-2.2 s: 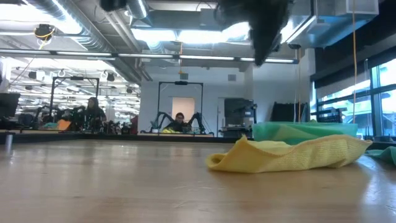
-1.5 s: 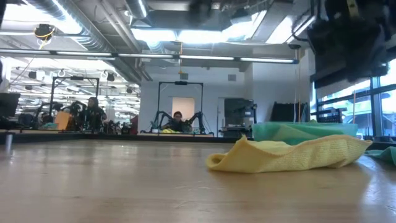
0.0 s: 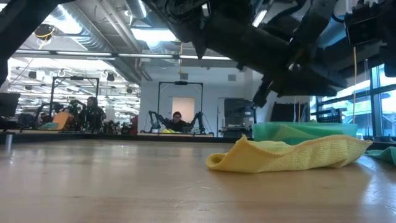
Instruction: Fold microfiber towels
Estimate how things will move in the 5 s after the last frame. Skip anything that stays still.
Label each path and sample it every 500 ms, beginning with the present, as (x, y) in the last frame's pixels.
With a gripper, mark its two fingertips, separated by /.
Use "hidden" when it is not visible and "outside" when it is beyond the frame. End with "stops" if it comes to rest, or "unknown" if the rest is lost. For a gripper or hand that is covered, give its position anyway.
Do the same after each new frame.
robot's left gripper: (338, 91)/(346, 84) (346, 115)/(356, 110) (350, 138)/(360, 134) (348, 137)/(358, 133) (351, 148)/(361, 144) (347, 146)/(357, 143) (342, 152)/(348, 151) (341, 133)/(342, 133) (341, 127)/(343, 126) (342, 144)/(357, 137) (338, 155)/(351, 151)
robot's right gripper: outside (386, 63)/(387, 73) (385, 66)/(387, 75) (385, 66)/(387, 75) (385, 66)/(388, 75) (385, 66)/(388, 75) (385, 66)/(388, 75) (384, 66)/(386, 75) (376, 69)/(379, 77) (382, 70)/(384, 79) (382, 72)/(385, 80)

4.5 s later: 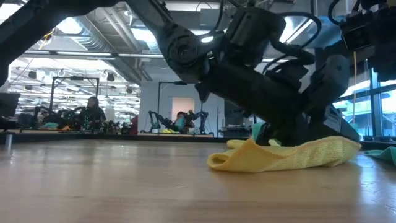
yellow microfiber towel: (285, 154) (285, 154) (285, 154) (263, 154) (249, 153) (237, 151) (198, 151) (172, 154) (167, 156) (166, 156) (164, 155)
robot's left gripper: (342, 144)/(357, 137) (338, 155)/(351, 151) (343, 161)/(344, 160) (314, 146)/(314, 146) (259, 96)/(259, 96) (176, 94)/(176, 94) (138, 72)/(138, 72) (82, 89)/(82, 89) (83, 102)/(83, 103) (102, 83)/(100, 82) (151, 38)/(141, 27)
robot's right gripper: (382, 70)/(384, 79) (382, 72)/(385, 80) (383, 71)/(387, 79) (379, 71)/(382, 80) (354, 76)/(358, 83) (343, 89)/(347, 95) (290, 115)/(294, 121) (283, 144)/(287, 149) (268, 119)/(272, 127) (294, 105)/(291, 114) (291, 116)/(283, 115)

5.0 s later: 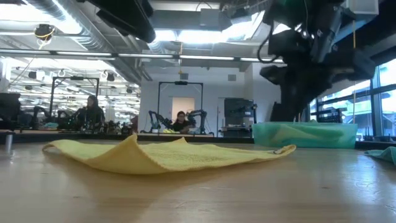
yellow microfiber towel: (164, 155) (164, 155) (164, 156) (164, 156) (164, 156) (164, 156) (164, 156) (165, 157) (162, 151) (157, 141) (141, 135)
robot's left gripper: (151, 38)/(141, 27) (123, 96)/(91, 87) (132, 130)/(102, 127) (140, 164)/(112, 166) (161, 118)/(160, 118) (129, 100)/(126, 99) (148, 135)/(122, 134) (163, 160)/(141, 168) (150, 172)/(129, 179) (156, 154)/(156, 154) (125, 103)/(125, 103)
robot's right gripper: (291, 116)/(283, 115) (294, 121)/(288, 121) (283, 116)/(279, 117) (282, 115)/(279, 116) (285, 115)/(281, 116) (290, 113)/(285, 115) (290, 113)/(286, 115) (304, 111)/(297, 114) (303, 109)/(296, 112) (295, 110)/(289, 112) (295, 103)/(287, 105)

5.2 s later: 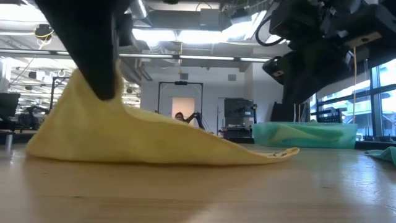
yellow microfiber towel: (131, 134) (121, 128) (113, 123) (111, 118) (114, 113) (121, 110) (124, 106) (122, 105) (115, 111) (105, 119) (96, 128)
robot's left gripper: (108, 99)/(108, 99) (70, 87)/(70, 87) (63, 79)/(63, 79) (81, 60)/(81, 60) (61, 51)/(61, 51) (79, 41)/(79, 41) (94, 26)/(94, 26) (82, 23)/(82, 23) (55, 17)/(55, 17) outside outside
robot's right gripper: (294, 103)/(285, 105) (287, 133)/(253, 128) (297, 140)/(257, 133) (279, 134)/(244, 128) (278, 153)/(245, 145) (273, 146)/(241, 140) (263, 134)/(235, 132) (240, 129)/(234, 128) (213, 105)/(213, 106) (189, 105)/(189, 105) (189, 114)/(188, 114)

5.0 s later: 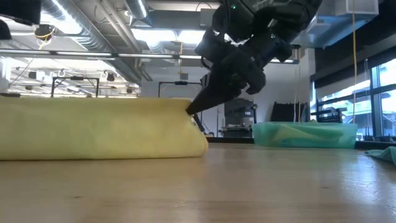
yellow microfiber towel: (96, 128) (97, 129) (94, 134) (92, 138) (91, 140) (90, 145) (90, 147) stops
robot's left gripper: outside (3, 104)/(3, 104) (1, 111)/(1, 111) (11, 116)/(11, 116) (9, 117)/(9, 117) (2, 123)/(3, 125) outside outside outside outside outside
robot's right gripper: (189, 114)/(188, 114) (184, 113)/(184, 113) (172, 118)/(172, 118) (177, 136)/(177, 136) (175, 132)/(175, 132) (178, 133)/(179, 132) (182, 132)/(185, 132) (191, 129)/(189, 131) (184, 129)/(179, 125) (197, 136)/(191, 134) (186, 107)/(182, 108)

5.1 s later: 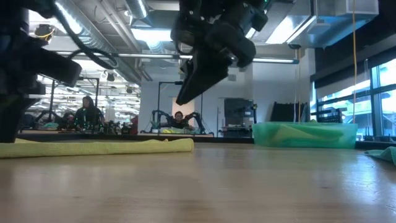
yellow microfiber towel: (90, 149) (111, 148) (132, 148) (141, 147) (141, 147) (141, 147) (141, 147) (141, 147) (141, 147) (141, 146) (131, 145)
robot's left gripper: outside (6, 162)/outside (134, 149)/(154, 137) (97, 116)/(97, 111) (73, 117)/(81, 110) (50, 116)/(72, 100) (63, 141)/(87, 126) (72, 152)/(95, 137) (93, 140)/(99, 135) (99, 127)/(99, 127) (80, 130)/(80, 130)
robot's right gripper: (182, 102)/(178, 103) (195, 100)/(192, 105) (270, 104)/(264, 111) (239, 76)/(232, 84) (222, 77)/(219, 85) (229, 70)/(226, 81) (230, 70)/(227, 80) (231, 71)/(228, 81) (223, 78)/(221, 86) (222, 78)/(220, 86) (216, 81)/(215, 87)

